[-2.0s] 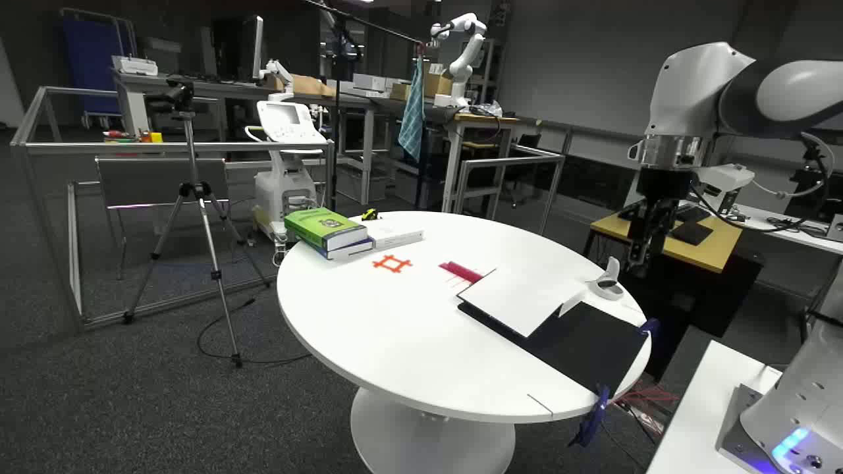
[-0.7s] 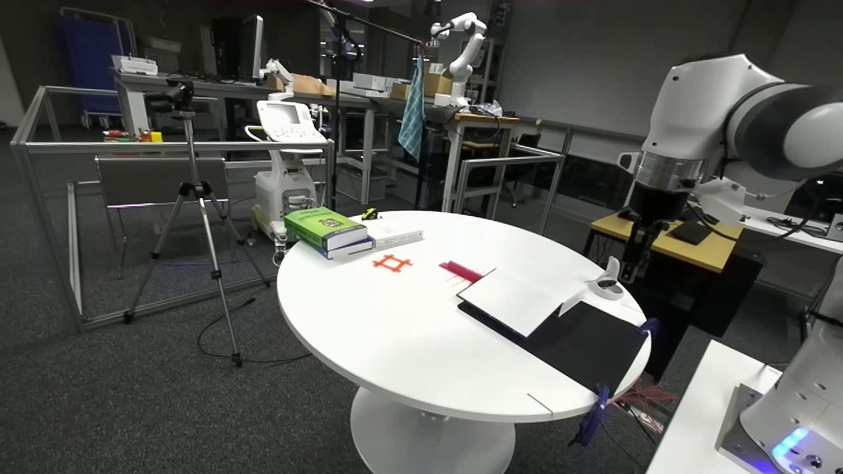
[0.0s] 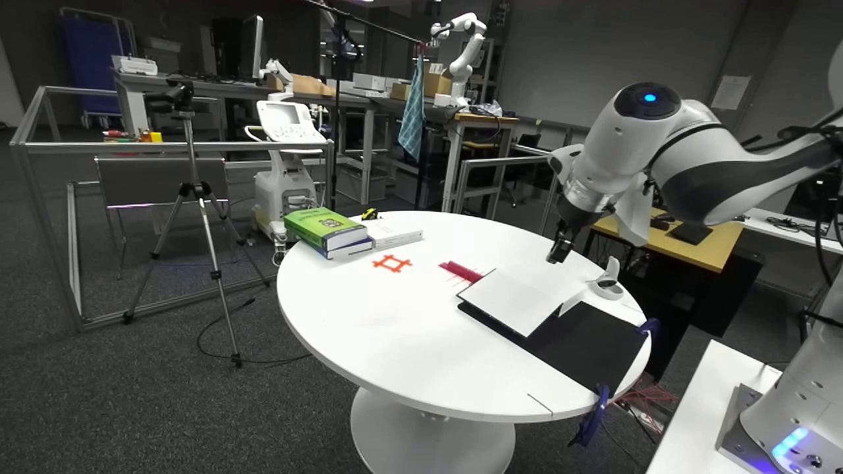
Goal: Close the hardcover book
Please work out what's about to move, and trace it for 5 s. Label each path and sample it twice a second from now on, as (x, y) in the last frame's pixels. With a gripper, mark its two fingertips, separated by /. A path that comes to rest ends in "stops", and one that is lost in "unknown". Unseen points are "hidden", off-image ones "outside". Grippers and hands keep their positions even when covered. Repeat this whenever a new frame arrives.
gripper: (559, 227)/(550, 260) (508, 241)/(492, 264) (504, 246)/(483, 268) (524, 257)/(502, 281) (524, 260)/(502, 284) (518, 285)/(498, 311) (502, 292)/(481, 317) (501, 291)/(480, 316) (502, 289)/(481, 313) (506, 291)/(485, 315) (505, 295)/(485, 319)

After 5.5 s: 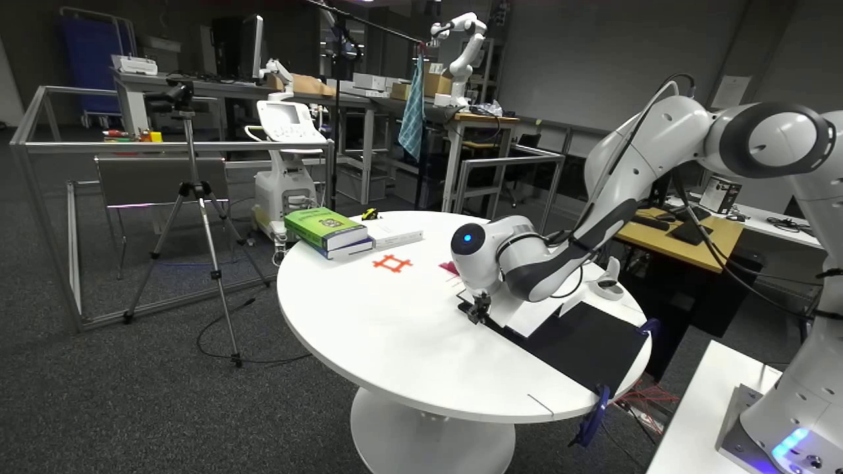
gripper: (502, 296)/(482, 319) (504, 293)/(485, 316) (507, 294)/(488, 317) (506, 297)/(487, 321) (503, 299)/(485, 323) (503, 297)/(484, 321) (505, 292)/(487, 316) (508, 286)/(490, 310) (507, 268)/(488, 293) (510, 250)/(489, 274) (512, 247)/(490, 270)

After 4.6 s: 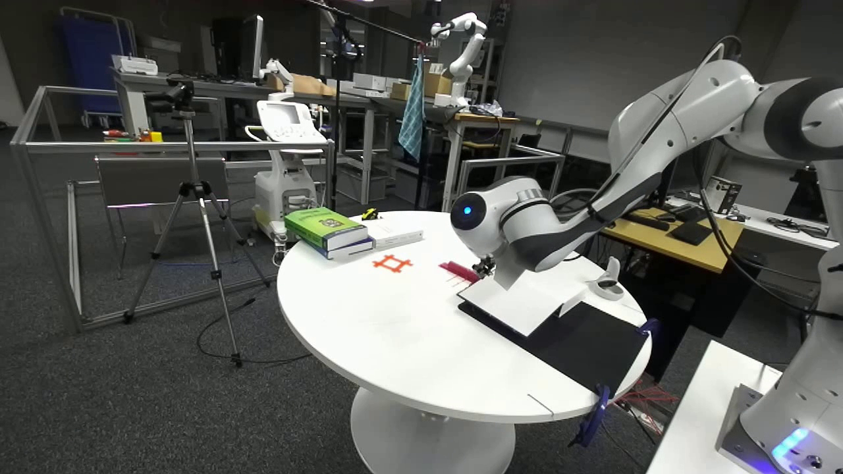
dark blue hardcover book: (526, 296) (526, 296) (526, 296) (526, 296) (526, 296) (526, 295) (526, 295) (527, 291) (532, 287) (537, 285) (537, 281)
gripper: (511, 247)/(490, 272) (511, 251)/(489, 274) (509, 277)/(487, 300) (511, 291)/(489, 313) (507, 297)/(486, 319) (508, 298)/(487, 320) (508, 293)/(488, 315) (509, 282)/(490, 305) (509, 263)/(490, 286) (512, 250)/(491, 272) (522, 235)/(499, 255)

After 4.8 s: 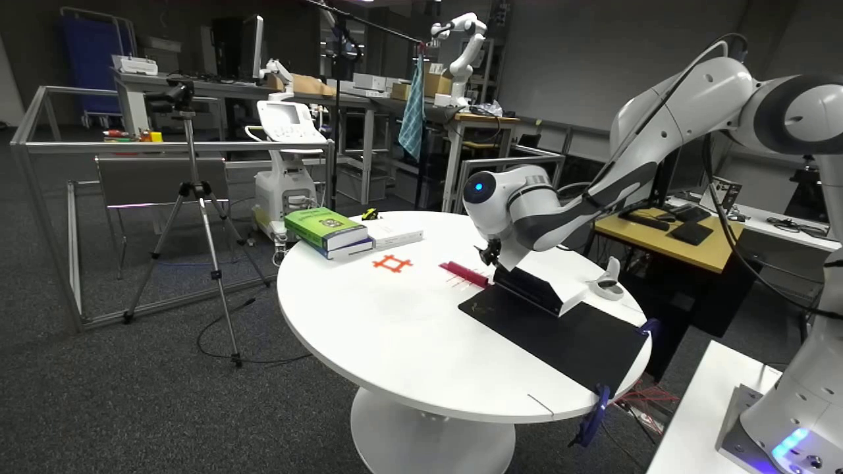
gripper: (517, 240)/(495, 261) (528, 230)/(505, 249) (535, 224)/(510, 241) (542, 219)/(518, 235) (553, 223)/(530, 239) (559, 221)/(536, 237) (553, 225)/(530, 238) (551, 214)/(530, 224) (551, 191)/(530, 199) (559, 176)/(538, 182) (559, 179)/(539, 184)

